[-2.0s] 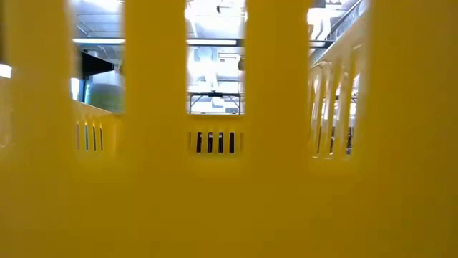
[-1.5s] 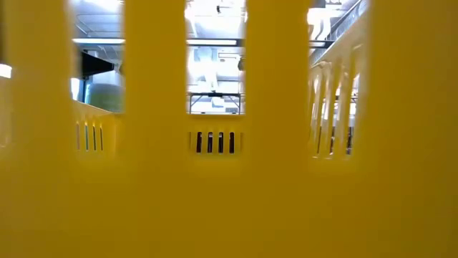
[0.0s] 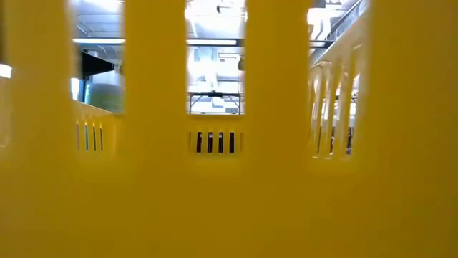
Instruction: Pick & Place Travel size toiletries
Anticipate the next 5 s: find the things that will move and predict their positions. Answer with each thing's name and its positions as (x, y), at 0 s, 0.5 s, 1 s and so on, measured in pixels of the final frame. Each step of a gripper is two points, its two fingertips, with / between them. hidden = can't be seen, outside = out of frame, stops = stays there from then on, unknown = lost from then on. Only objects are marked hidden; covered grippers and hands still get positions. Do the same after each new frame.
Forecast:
right gripper: outside outside outside outside outside outside outside (321, 29)/(336, 30) (297, 61)/(308, 61) (294, 59)/(308, 59) (293, 59)/(310, 59)

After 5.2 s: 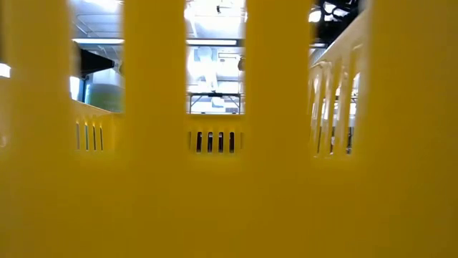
right gripper: (292, 59)/(311, 59) (291, 78)/(316, 78) (290, 100)/(319, 100) (290, 121)/(321, 121) (289, 134)/(320, 134) (288, 142)/(318, 142) (288, 147)/(318, 147) (288, 149)/(318, 149) (289, 152)/(314, 152) (293, 154)/(310, 154) (296, 154)/(307, 154)

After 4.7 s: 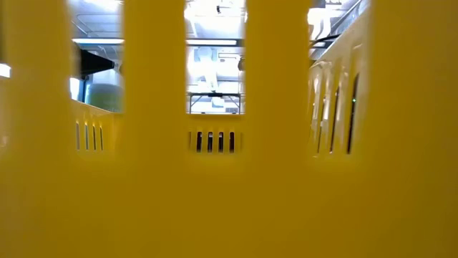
right gripper: (295, 154)/(308, 154) (296, 154)/(306, 154) (296, 154)/(306, 154) (295, 140)/(305, 140) (285, 108)/(295, 108) (272, 81)/(282, 80) (255, 63)/(267, 56) (221, 57)/(240, 40) (200, 75)/(216, 57) (199, 97)/(211, 75) (202, 119)/(211, 92)

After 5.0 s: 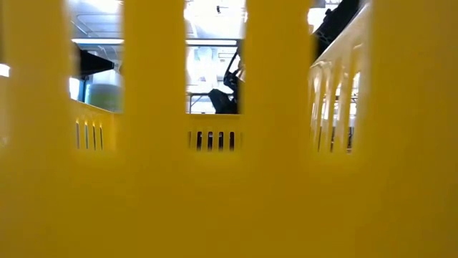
left gripper: (114, 63)/(114, 68) (114, 63)/(114, 68) (114, 63)/(114, 68) (114, 63)/(114, 68) (114, 63)/(114, 68) (114, 63)/(114, 68) (115, 63)/(115, 68) (115, 62)/(115, 67) (116, 60)/(116, 65) (121, 66)/(121, 72) (131, 80)/(130, 85)
right gripper: (202, 119)/(211, 92) (206, 106)/(216, 71) (211, 93)/(221, 49) (234, 86)/(245, 48) (258, 79)/(268, 47) (270, 75)/(284, 55) (280, 71)/(299, 61) (286, 69)/(307, 63) (291, 68)/(312, 64) stops

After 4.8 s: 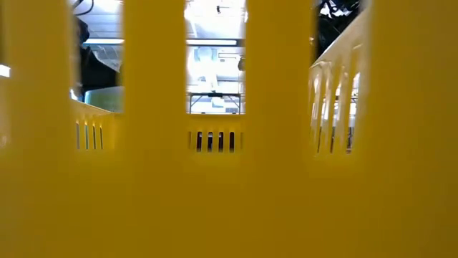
left gripper: (127, 77)/(127, 82) (136, 84)/(134, 90) (143, 99)/(134, 102) (149, 117)/(131, 114) (155, 129)/(130, 124) (159, 138)/(134, 135) (161, 142)/(137, 140) (157, 142)/(144, 141) (156, 141)/(147, 141) (159, 135)/(150, 134) (175, 120)/(166, 120)

